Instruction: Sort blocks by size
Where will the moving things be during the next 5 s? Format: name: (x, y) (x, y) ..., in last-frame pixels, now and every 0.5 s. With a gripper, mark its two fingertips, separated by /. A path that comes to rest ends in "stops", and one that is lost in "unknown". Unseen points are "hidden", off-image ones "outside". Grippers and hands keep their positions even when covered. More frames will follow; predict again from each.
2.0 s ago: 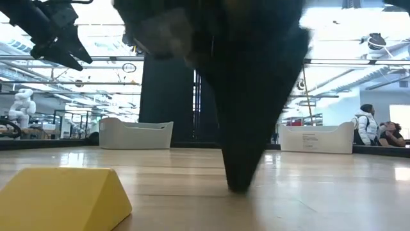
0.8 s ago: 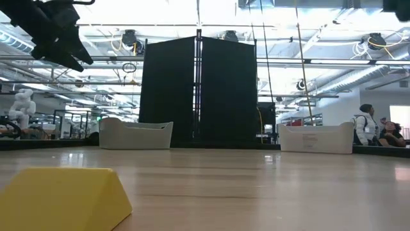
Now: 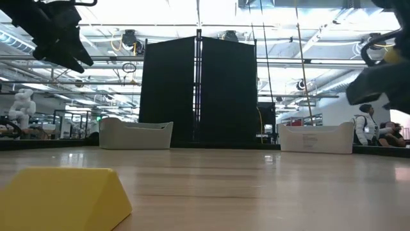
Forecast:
blue triangular block: hidden hidden (375, 166) (249, 157) (249, 157) (249, 157) (248, 157) (247, 158) (214, 125) (163, 80) hidden
robot's right gripper: outside outside (345, 201)/(400, 207) (185, 120)/(206, 138) (221, 78)/(224, 86) (239, 109)/(236, 114) (243, 151)/(239, 150) (251, 184)/(248, 179) (194, 138)/(199, 139) (153, 75)/(159, 79) (144, 97)/(157, 105)

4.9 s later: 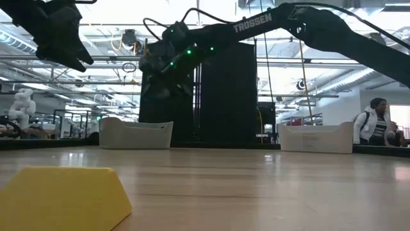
yellow triangular block: (61, 204) (61, 204) (61, 204) (61, 204) (72, 201) (85, 196) (90, 194) (90, 194) (111, 195) (174, 196) (233, 196)
robot's right gripper: (145, 96)/(154, 101) (138, 56)/(149, 71) outside/(132, 4) (75, 21)/(86, 67) outside outside/(64, 207) (188, 188)/(186, 178) (48, 102)/(129, 136) outside/(71, 190) outside (161, 212)/(203, 202)

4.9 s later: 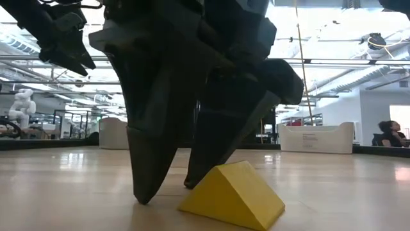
yellow triangular block: (233, 196) (233, 196) (233, 196) (233, 196) (188, 155) (143, 114) (142, 109) (151, 127) (152, 130) stops
robot's left gripper: (88, 76)/(95, 69) (88, 76)/(95, 69) (88, 76)/(95, 69) (88, 76)/(95, 69) (88, 76)/(95, 69) (88, 76)/(95, 69) (88, 76)/(95, 69) (87, 74)/(95, 66) outside outside outside
robot's right gripper: (157, 227)/(201, 214) (178, 170)/(227, 170) (170, 178)/(252, 173) outside/(254, 230) (155, 205)/(181, 199) (119, 109)/(129, 113) (140, 94)/(146, 98) (140, 87)/(156, 100) outside outside outside

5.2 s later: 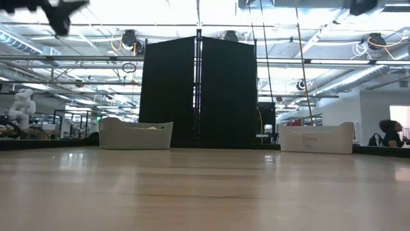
robot's left gripper: outside (95, 32)/(75, 5) (97, 50)/(73, 25) (107, 63)/(93, 41) stops
robot's right gripper: outside outside outside/(349, 14) outside/(347, 21) stops

